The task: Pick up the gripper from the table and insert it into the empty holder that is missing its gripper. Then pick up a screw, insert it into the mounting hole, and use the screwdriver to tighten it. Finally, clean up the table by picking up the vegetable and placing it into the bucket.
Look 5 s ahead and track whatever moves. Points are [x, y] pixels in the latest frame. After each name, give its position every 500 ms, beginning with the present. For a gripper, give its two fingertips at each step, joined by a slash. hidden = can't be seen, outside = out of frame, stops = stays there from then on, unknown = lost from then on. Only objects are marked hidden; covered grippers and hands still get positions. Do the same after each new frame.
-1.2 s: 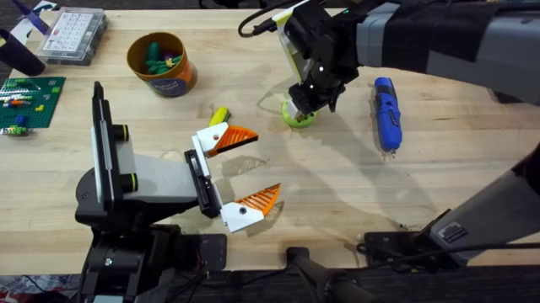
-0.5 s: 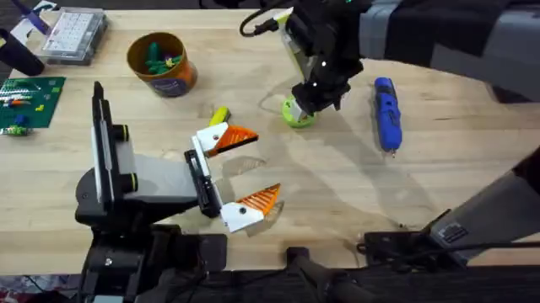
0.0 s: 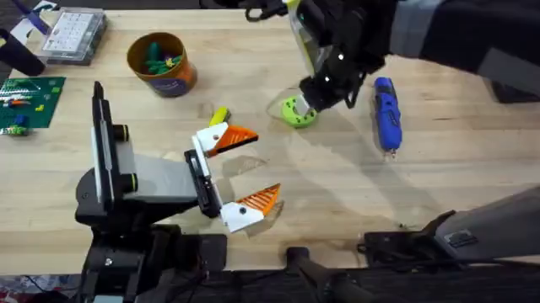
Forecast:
robot's right gripper: [309, 111]/[320, 104] [316, 121]/[327, 114] [312, 126]/[323, 120] [307, 120]/[318, 114] [306, 121]/[316, 114] [305, 119]/[316, 113] [305, 118]/[315, 111] [304, 116]/[315, 110] [306, 115]/[312, 111] [310, 112]/[310, 112] [312, 108]/[312, 108]

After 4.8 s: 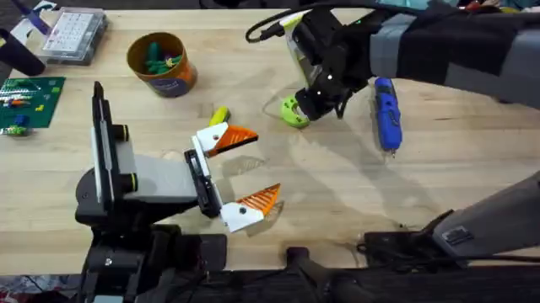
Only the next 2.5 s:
robot's right gripper: [310, 113]/[310, 113] [314, 77]/[314, 77] [314, 55]/[314, 55] [266, 63]/[266, 63] [235, 103]/[235, 103] [229, 120]/[229, 120]

